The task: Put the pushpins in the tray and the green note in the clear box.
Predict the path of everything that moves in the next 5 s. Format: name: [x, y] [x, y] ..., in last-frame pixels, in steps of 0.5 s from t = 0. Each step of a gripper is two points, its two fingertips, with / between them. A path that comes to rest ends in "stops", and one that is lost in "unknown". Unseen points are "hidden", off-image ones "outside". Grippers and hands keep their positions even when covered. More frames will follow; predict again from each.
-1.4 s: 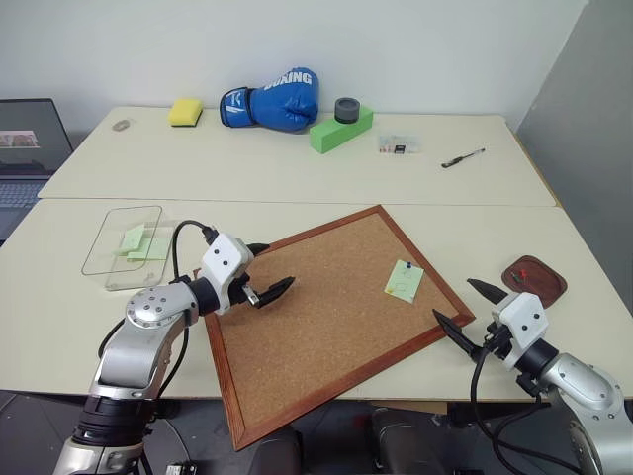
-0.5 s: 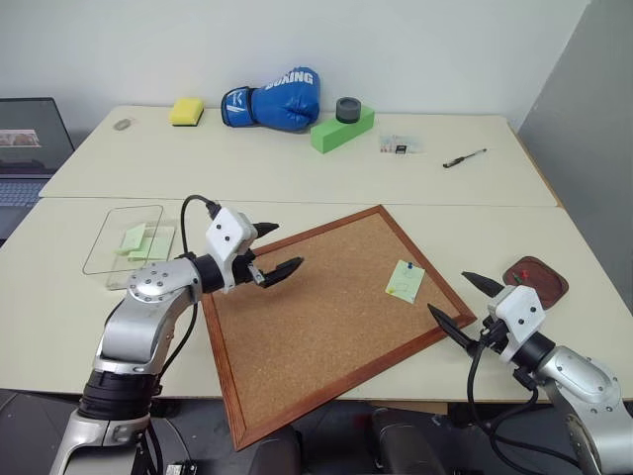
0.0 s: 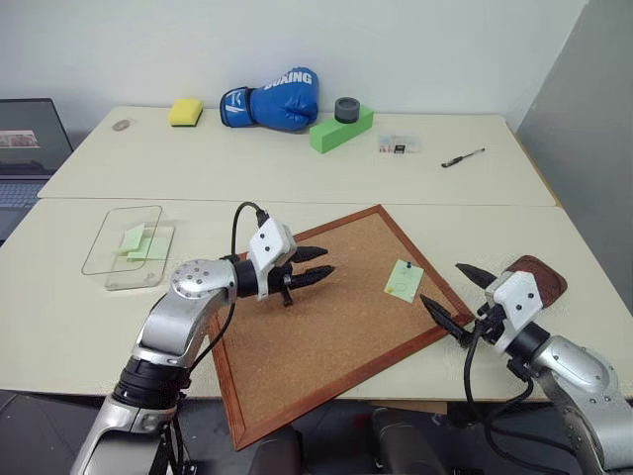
blue pushpin: [408, 264] [408, 264] [408, 264] [408, 264] [408, 264] [403, 254] [436, 249] hidden hidden [532, 279] [532, 279]
left gripper: [328, 251]/[335, 268] [334, 264]/[338, 275] [339, 276]/[342, 282] [343, 286]/[344, 288] stops
right gripper: [419, 294]/[455, 264] [411, 285]/[443, 260] [402, 276]/[430, 255] [400, 266]/[419, 252] [405, 264]/[408, 260] [400, 254]/[403, 250] [433, 248]/[436, 245] [519, 277]/[522, 274] [536, 284]/[539, 280] [527, 284]/[539, 275] [480, 292]/[508, 273]

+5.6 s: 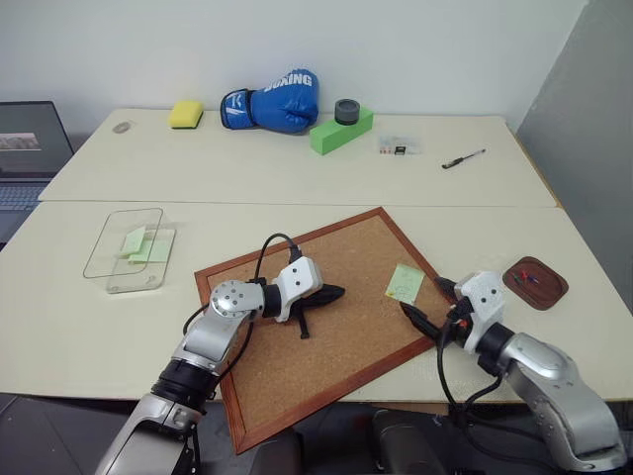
white pushpin: [410, 298] [410, 298] [410, 296] [408, 289] [450, 273] [546, 285] [536, 280] [527, 272] [527, 272] [527, 272] hidden
green note: [405, 282] [405, 282] [404, 281] [403, 278] [405, 284] [405, 284] [405, 284] [405, 284] [405, 284] [405, 284] [401, 270]
left gripper: [344, 289]/[345, 291] [344, 289]/[345, 291] [344, 289]/[345, 291] [345, 289]/[346, 291] [345, 289]/[346, 291] [344, 289]/[345, 291] [345, 289]/[346, 291] [343, 289]/[344, 291] [343, 289]/[344, 291] [342, 289]/[343, 291] [338, 263]/[341, 269]
right gripper: [400, 303]/[435, 278] [402, 304]/[422, 289] [409, 299]/[414, 294] [405, 291]/[409, 286] [447, 276]/[452, 271] [543, 289]/[548, 284] [534, 283]/[539, 278] [535, 271]/[566, 257] [460, 279]/[487, 260] [382, 295]/[399, 280] [379, 284]/[391, 273]

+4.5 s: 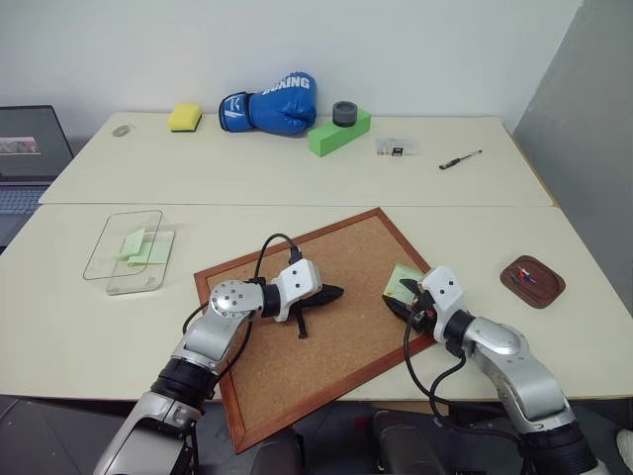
yellow pushpin: [390, 291] [386, 281] [382, 270] [379, 254] [371, 240] [366, 237] [362, 237] [361, 233] [390, 230] [512, 249] hidden
green note: [405, 284] [401, 270] [396, 256] [392, 237] [384, 219] [379, 215] [385, 222] [382, 219] [373, 218] [362, 218] [367, 221]
left gripper: [342, 289]/[343, 291] [338, 263]/[341, 269] [333, 238]/[338, 246] [335, 208]/[344, 222] [364, 209]/[375, 220] [386, 217]/[392, 220] [384, 215]/[387, 217] [381, 212]/[384, 214] [372, 209]/[375, 212] [362, 208]/[365, 210] [368, 211]/[371, 213]
right gripper: [382, 295]/[399, 280] [379, 284]/[391, 273] [377, 273]/[383, 265] [375, 256]/[377, 252] [367, 242]/[369, 238] [362, 239]/[364, 235] [358, 238]/[360, 234] [357, 236]/[359, 230] [386, 232]/[389, 226] [518, 258]/[522, 254] [551, 291]/[555, 287]

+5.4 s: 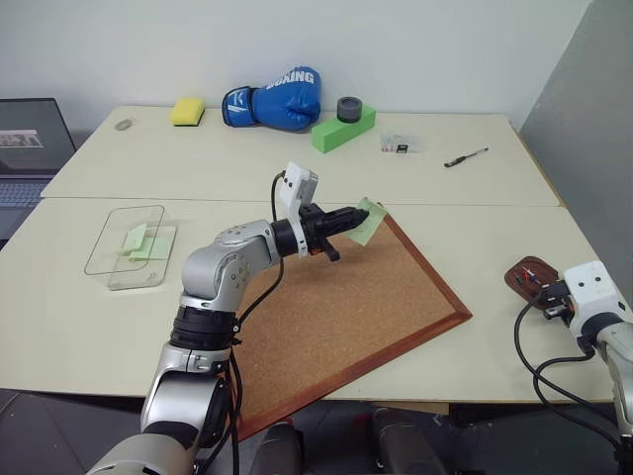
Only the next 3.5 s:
green note: [365, 221] [362, 220] [288, 209] [196, 196] [104, 182] [106, 210] [128, 239] [136, 251]
left gripper: [366, 211]/[369, 213] [363, 210]/[366, 212] [289, 201]/[292, 203] [197, 189]/[201, 191] [105, 178]/[110, 180] [94, 190]/[113, 189] [97, 199]/[134, 196] [115, 199]/[158, 199]
right gripper: [539, 290]/[543, 285] [520, 280]/[549, 272] [465, 274]/[493, 255] [400, 270]/[422, 238] [335, 265]/[351, 221] [329, 269]/[344, 224] stops

